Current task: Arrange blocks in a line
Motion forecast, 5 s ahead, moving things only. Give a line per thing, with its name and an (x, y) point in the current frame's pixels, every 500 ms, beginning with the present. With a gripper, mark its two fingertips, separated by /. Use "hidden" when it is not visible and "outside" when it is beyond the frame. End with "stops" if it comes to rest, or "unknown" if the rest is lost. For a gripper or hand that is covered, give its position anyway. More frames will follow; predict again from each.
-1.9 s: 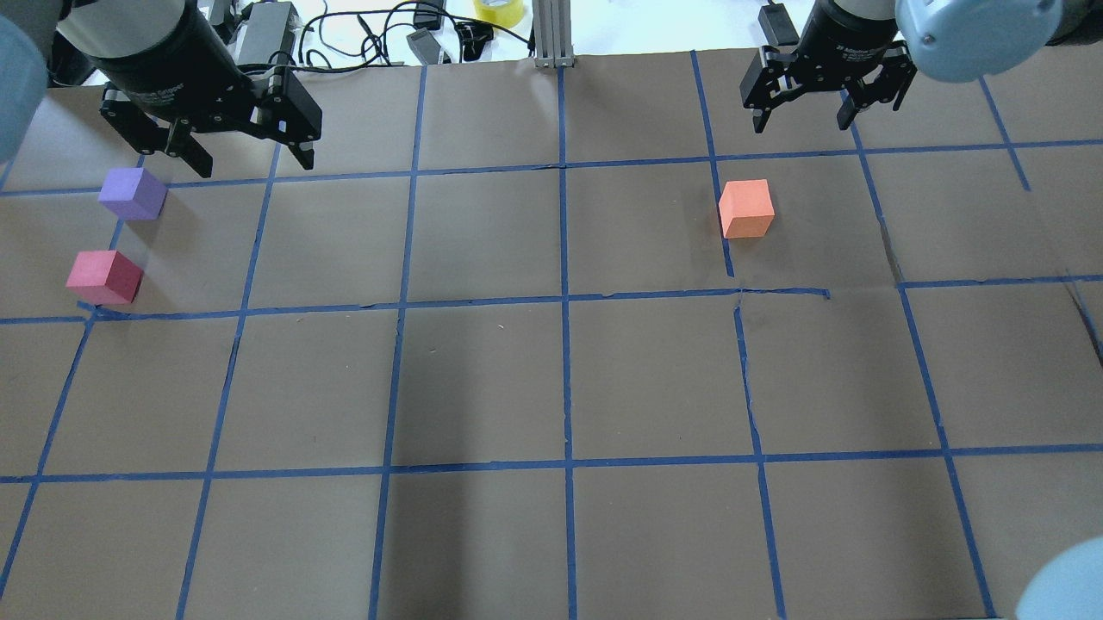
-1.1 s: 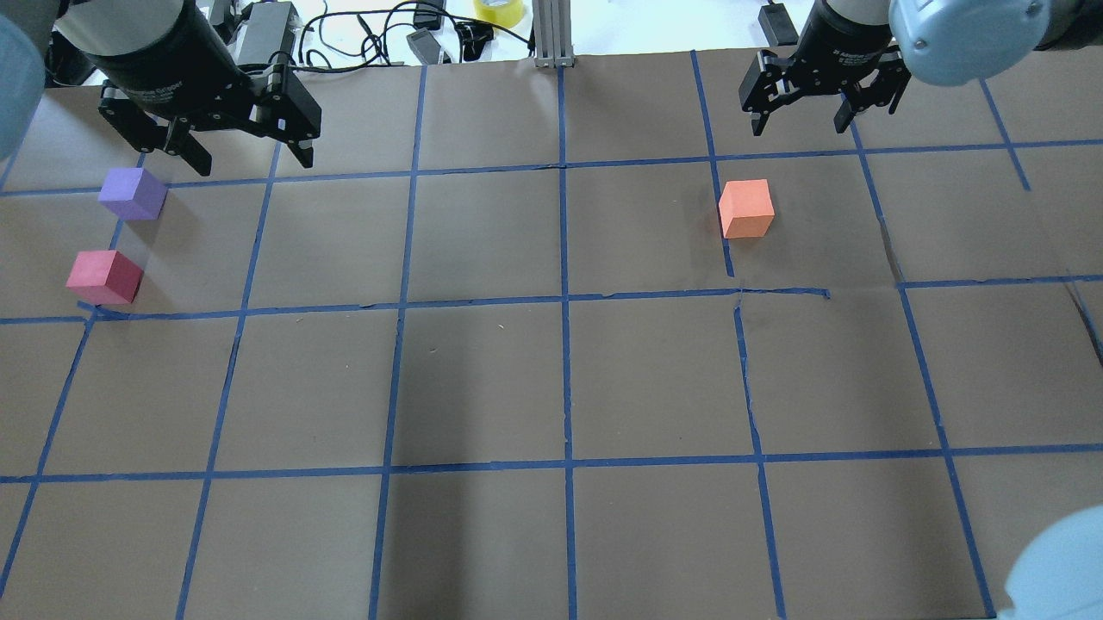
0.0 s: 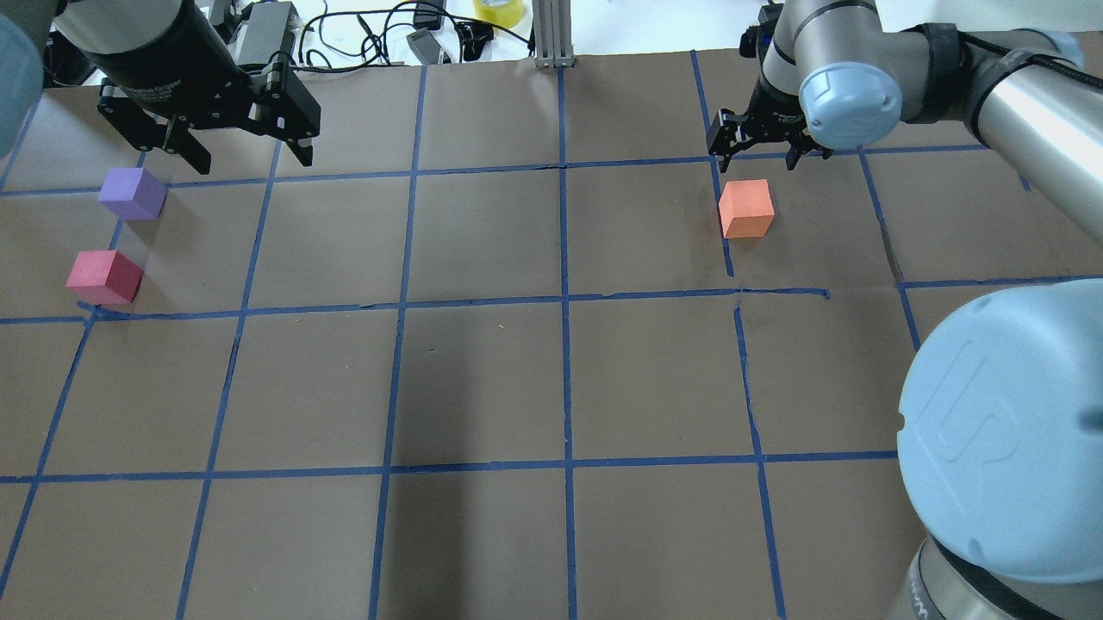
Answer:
orange block: (746, 208) (746, 208) (742, 208) (681, 205) (620, 201) (572, 214) (541, 233) (539, 238) stops
robot's left gripper: (214, 168)/(307, 159) (214, 167)/(307, 158) (214, 167)/(306, 158) (213, 167)/(306, 158) (213, 167)/(306, 158) (214, 167)/(307, 159) (216, 168)/(308, 160) (218, 169)/(310, 161) (219, 169)/(310, 163) (223, 170)/(313, 164) (258, 158)/(339, 152)
robot's right gripper: (728, 166)/(789, 164) (721, 191)/(781, 189) (722, 204)/(779, 201) (732, 193)/(766, 190) (626, 179)/(661, 176) (542, 219)/(575, 217) (531, 235)/(564, 232) (529, 239)/(562, 237) (520, 237)/(569, 234) (559, 191)/(621, 187) (671, 126)/(738, 130)

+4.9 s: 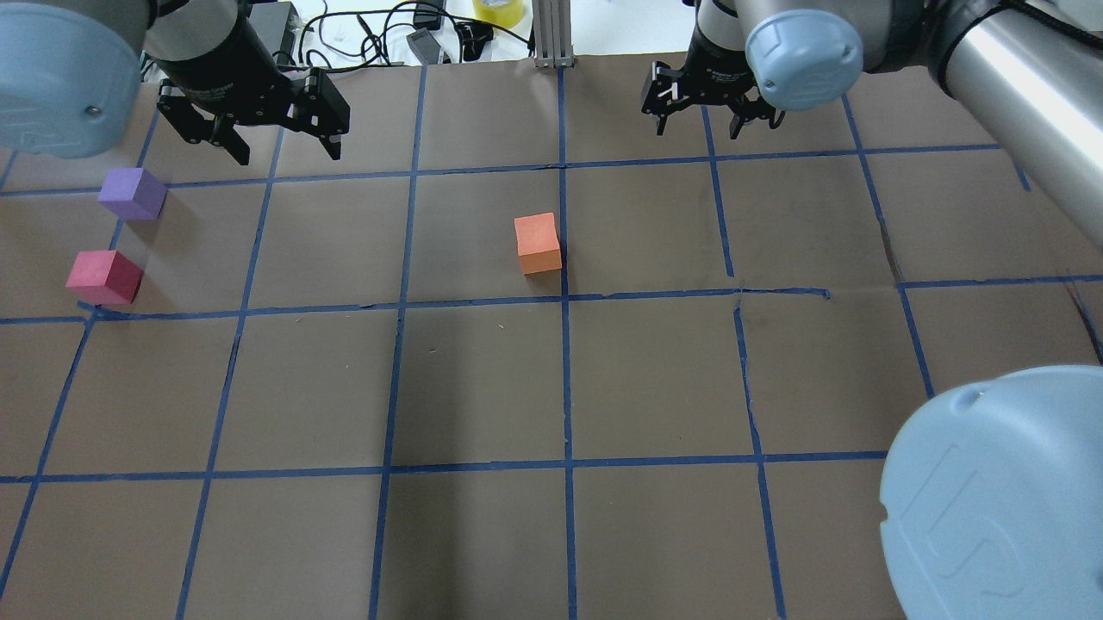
orange block: (538, 243) (538, 243) (538, 243) (538, 243) (538, 243) (539, 243) (521, 236) (359, 186) (176, 174) (82, 185) (72, 202)
robot's left gripper: (252, 159)/(335, 153) (342, 157)/(412, 149) (441, 176)/(503, 166) (491, 206)/(550, 195) (510, 230)/(567, 222) (517, 246)/(564, 240) (487, 229)/(519, 226) (326, 184)/(360, 181) (155, 169)/(192, 171) (72, 184)/(109, 186) (60, 207)/(95, 206)
robot's right gripper: (663, 129)/(730, 133) (728, 97)/(802, 103) (755, 92)/(840, 97) (766, 123)/(853, 125) stops

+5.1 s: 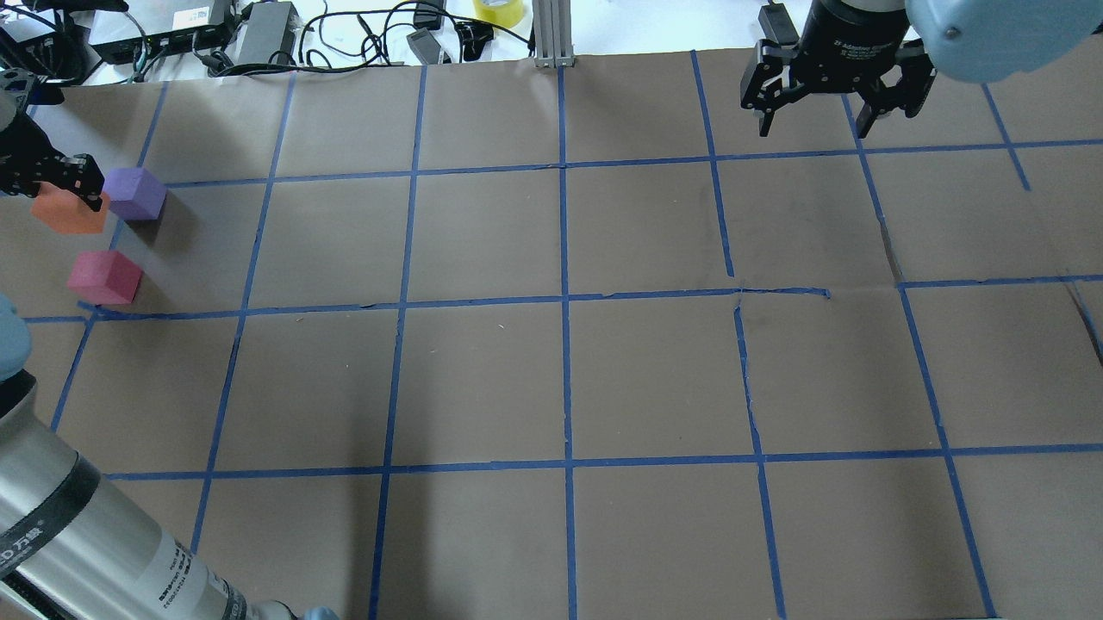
orange block: (71, 205) (86, 210) (95, 214) (103, 220) (114, 233) stops
robot's left gripper: (63, 207)/(97, 207) (80, 210)/(112, 211) (87, 215)/(118, 216) (99, 224)/(129, 225) (109, 235)/(139, 235) (111, 239)/(141, 239) (104, 243)/(133, 243) (112, 237)/(140, 236) (116, 238)/(144, 237) (87, 232)/(140, 231) (34, 206)/(95, 205)

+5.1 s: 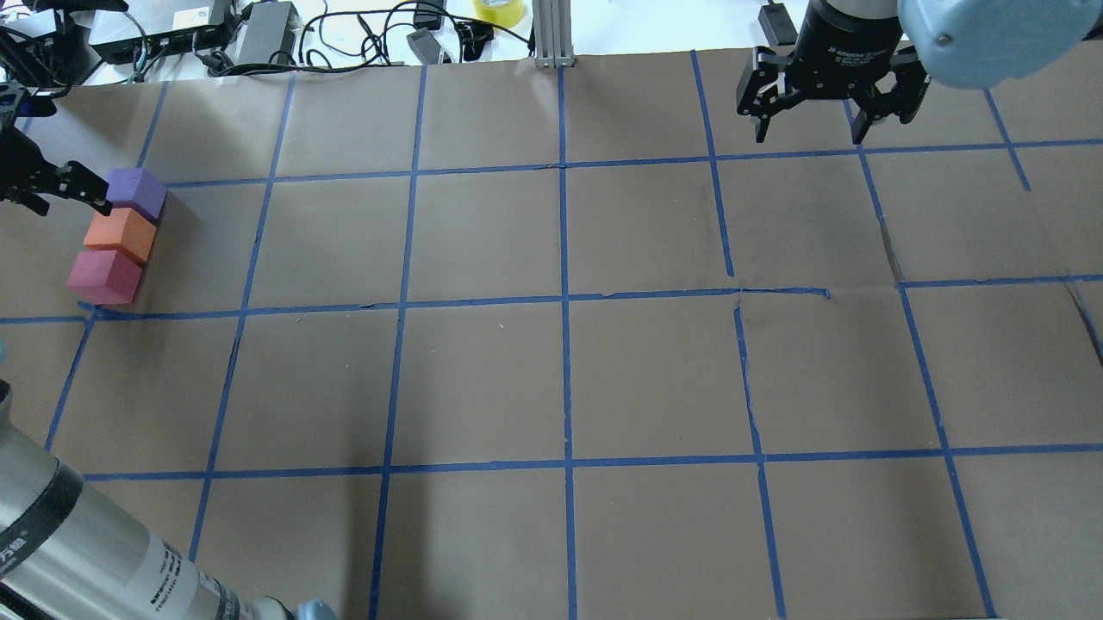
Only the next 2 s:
robot's left gripper: (24, 204)/(87, 203) outside/(65, 218) (10, 230)/(91, 216) (194, 187)/(280, 172) (268, 194)/(358, 182)

